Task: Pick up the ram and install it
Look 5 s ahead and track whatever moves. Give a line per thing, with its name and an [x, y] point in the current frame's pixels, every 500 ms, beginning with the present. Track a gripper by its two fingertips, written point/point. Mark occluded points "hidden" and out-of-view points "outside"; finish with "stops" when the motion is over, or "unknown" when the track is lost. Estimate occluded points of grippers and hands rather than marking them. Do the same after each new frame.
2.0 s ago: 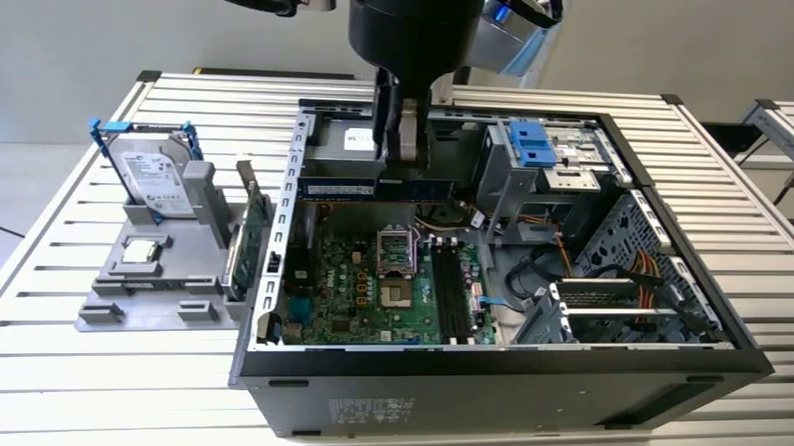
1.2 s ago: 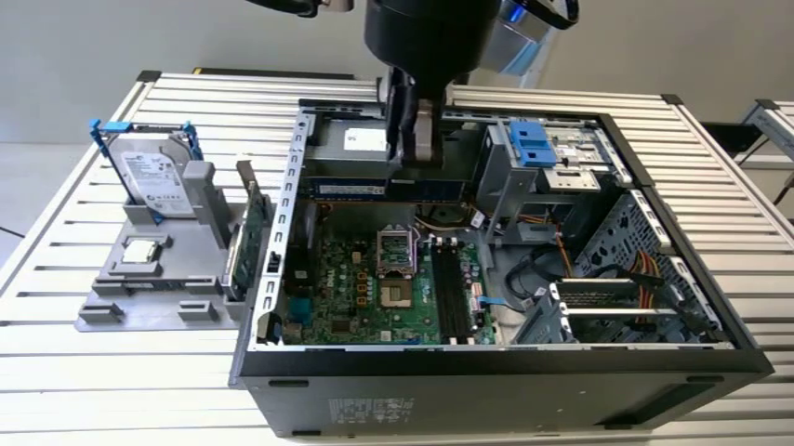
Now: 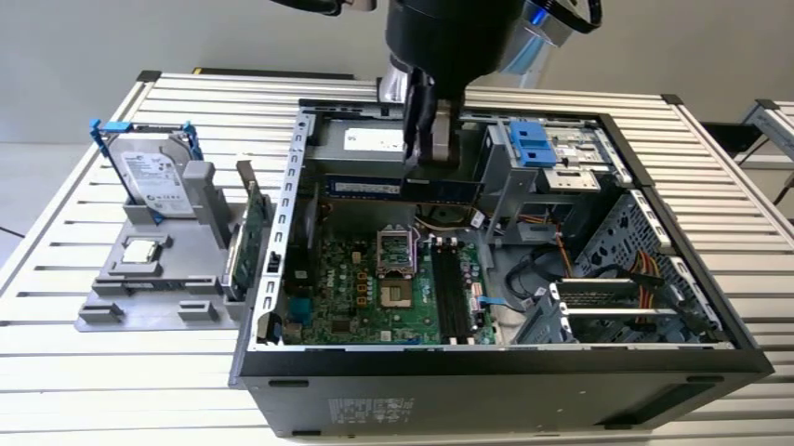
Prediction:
blue RAM stick: [403, 190] [410, 190] [417, 190] [427, 190] [437, 190] [448, 190] [456, 189] [464, 189] [472, 189] [480, 188] [486, 188]
gripper: [413, 192]/[413, 192] [420, 192]/[420, 192] [427, 192]/[427, 192] [435, 192]/[435, 192] [446, 191]/[446, 191] [457, 191]/[457, 191] [468, 190]/[468, 190] [478, 190]/[478, 190] [484, 189]/[484, 189] [488, 189]/[488, 189] [493, 189]/[493, 189]

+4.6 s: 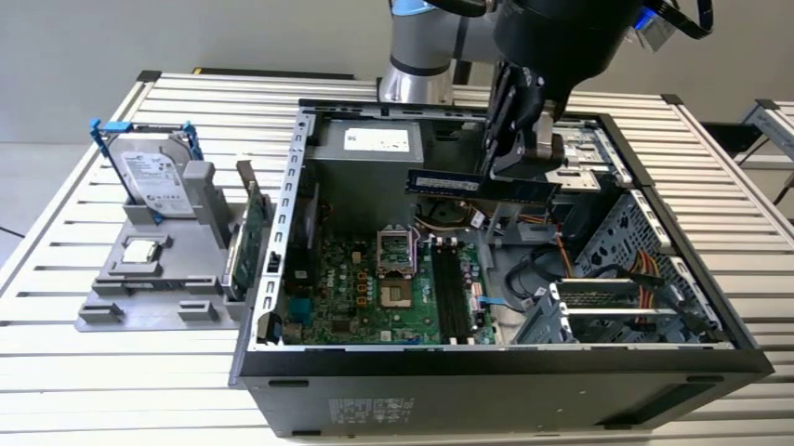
blue RAM stick: [481, 188] [487, 188] [493, 188] [494, 186] [495, 183] [496, 180] [495, 175] [492, 168] [490, 163] [489, 159] [488, 156]
gripper: [489, 189]/[489, 189] [494, 189]/[494, 189] [500, 189]/[500, 189] [505, 189]/[505, 189] [505, 188]/[505, 188] [503, 181]/[503, 181] [501, 176]/[501, 176] [499, 169]/[499, 169] [497, 164]/[497, 164] stops

